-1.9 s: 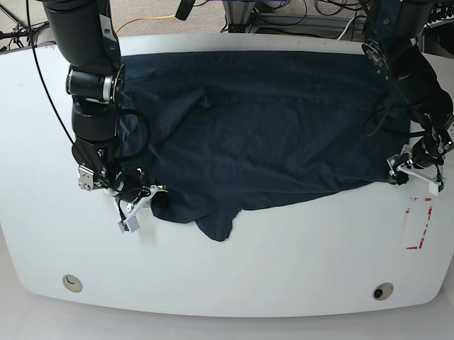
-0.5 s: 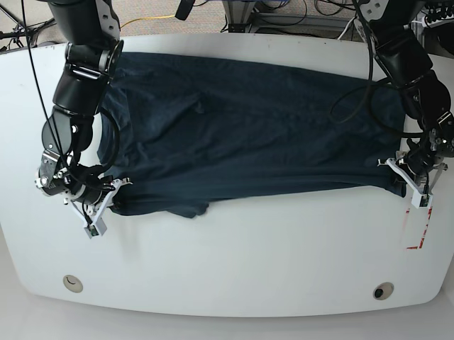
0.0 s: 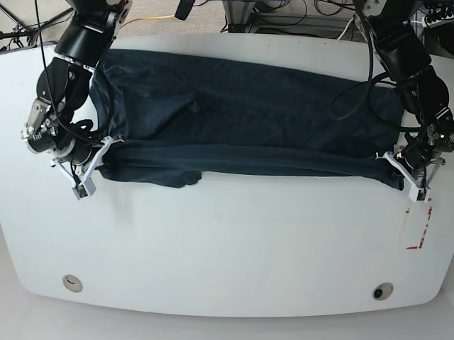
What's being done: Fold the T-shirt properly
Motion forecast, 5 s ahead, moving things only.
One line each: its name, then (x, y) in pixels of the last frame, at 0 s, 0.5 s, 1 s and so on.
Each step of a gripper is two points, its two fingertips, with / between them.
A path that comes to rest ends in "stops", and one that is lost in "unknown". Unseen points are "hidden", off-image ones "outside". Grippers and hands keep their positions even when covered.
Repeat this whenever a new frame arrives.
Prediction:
dark blue T-shirt: (241, 119) (238, 108) (237, 103) (236, 99) (236, 98) (236, 98) (232, 106) (227, 117) (219, 119) (211, 118) (210, 118)
robot's left gripper: (396, 182)/(394, 182) (391, 159)/(389, 158) (388, 148)/(386, 148) (397, 147)/(379, 144) (402, 172)/(383, 167) (385, 154)/(366, 148) (389, 139)/(370, 133) (387, 141)/(368, 134) (394, 143)/(375, 137) (405, 162)/(385, 155) (370, 165)/(350, 155)
robot's right gripper: (110, 171)/(109, 171) (115, 133)/(114, 133) (117, 117)/(116, 117) (122, 110)/(97, 117) (113, 128)/(86, 134) (132, 132)/(110, 137) (138, 117)/(135, 118) (119, 143)/(117, 143) (113, 152)/(111, 152) (103, 147)/(100, 148) (106, 162)/(89, 167)

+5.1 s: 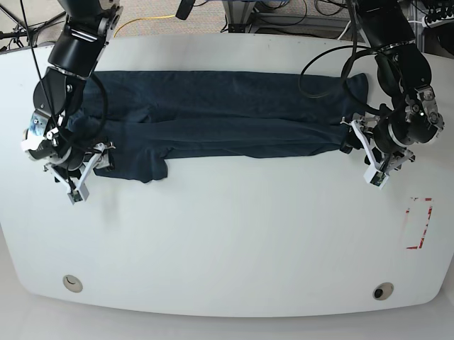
robot's left gripper: (364, 166)/(344, 156) (364, 165)/(344, 154) (363, 160)/(343, 150) (363, 160)/(343, 150) (361, 153)/(342, 144) (363, 146)/(344, 137) (365, 146)/(346, 137) stops
robot's right gripper: (109, 169)/(87, 175) (114, 182)/(92, 183) (115, 178)/(95, 178) (111, 178)/(110, 178) (101, 170)/(100, 170) (86, 151)/(85, 151) (89, 126)/(83, 126) (85, 127)/(68, 129) (121, 134)/(107, 137) (108, 123)/(104, 124) (71, 127)/(66, 127)

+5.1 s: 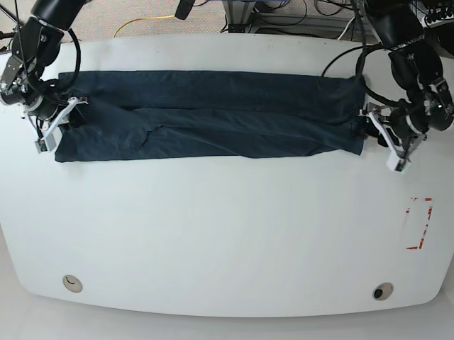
dark blue T-shirt: (209, 115) (208, 115) (207, 116) (207, 116) (206, 118) (206, 118) (206, 118) (206, 118) (205, 119) (205, 119) (197, 120)
robot's left gripper: (375, 148)/(356, 141) (386, 147)/(362, 141) (369, 138)/(345, 133) (360, 130)/(337, 127) (352, 133)/(331, 132) (347, 130)/(332, 129) (371, 133)/(351, 130) (360, 136)/(339, 135) (349, 139)/(331, 141) (342, 138)/(339, 139) (339, 143)/(336, 143)
robot's right gripper: (75, 128)/(71, 129) (109, 126)/(104, 127) (110, 118)/(106, 119) stops

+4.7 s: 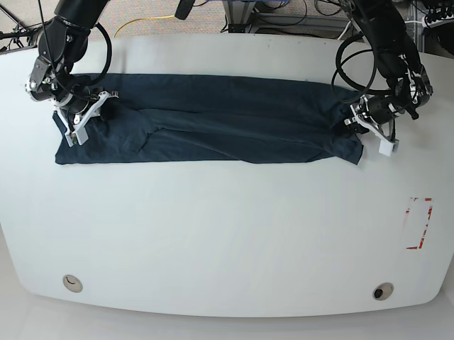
dark blue T-shirt: (205, 120) (192, 120) (179, 120) (172, 119) (170, 120) (169, 120) (170, 120) (172, 120) (173, 121) (174, 121) (172, 126)
robot's left gripper: (343, 138)/(341, 139) (319, 149)/(316, 148) (254, 148)/(251, 145) (233, 142)/(230, 140) (220, 160)/(203, 143) (267, 144)/(254, 132) (275, 141)/(270, 136) (223, 131)/(219, 124) (233, 155)/(229, 148) (272, 146)/(269, 140) (229, 167)/(226, 161)

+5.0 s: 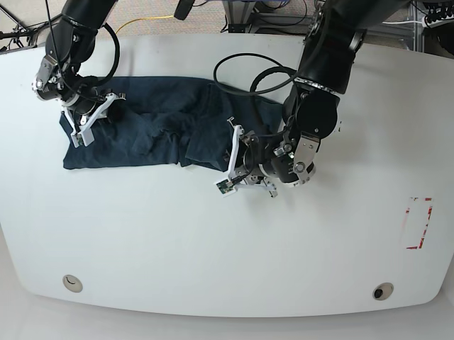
robot's left gripper: (229, 167)/(226, 161) (225, 174)/(221, 168) (275, 155)/(271, 150) (253, 159)/(248, 154) (267, 133)/(262, 129) (292, 129)/(287, 126) (282, 150)/(277, 147) (288, 150)/(282, 146) (282, 142)/(277, 139) stops
robot's right gripper: (119, 120)/(114, 120) (119, 120)/(114, 120) (119, 120)/(114, 121) (119, 122)/(114, 122) (119, 122)/(114, 122) (118, 123)/(114, 123) (108, 140)/(88, 139) (73, 137)/(58, 131) (56, 141)/(39, 128) (70, 137)/(55, 124) (100, 137)/(80, 128)

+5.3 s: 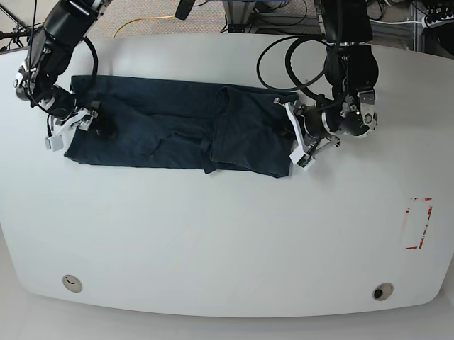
dark blue T-shirt: (181, 126) (185, 131) (188, 141) (192, 151) (195, 152) (198, 152) (202, 151) (203, 150) (205, 148) (206, 147) (208, 145)
robot's left gripper: (282, 140)/(277, 136) (282, 143)/(277, 139) (278, 149)/(273, 147) (246, 155)/(241, 153) (241, 155)/(236, 152) (242, 155)/(237, 153) (241, 155)/(236, 153) (255, 178)/(245, 175) (311, 192)/(302, 188) (335, 180)/(325, 175) (336, 180)/(326, 176)
robot's right gripper: (107, 137)/(88, 131) (104, 135)/(102, 135) (102, 153)/(100, 153) (158, 166)/(155, 167) (197, 165)/(195, 166) (210, 169)/(201, 173) (212, 167)/(183, 181) (195, 144)/(166, 160) (230, 121)/(204, 142) (272, 115)/(248, 144) (228, 131)/(201, 156)

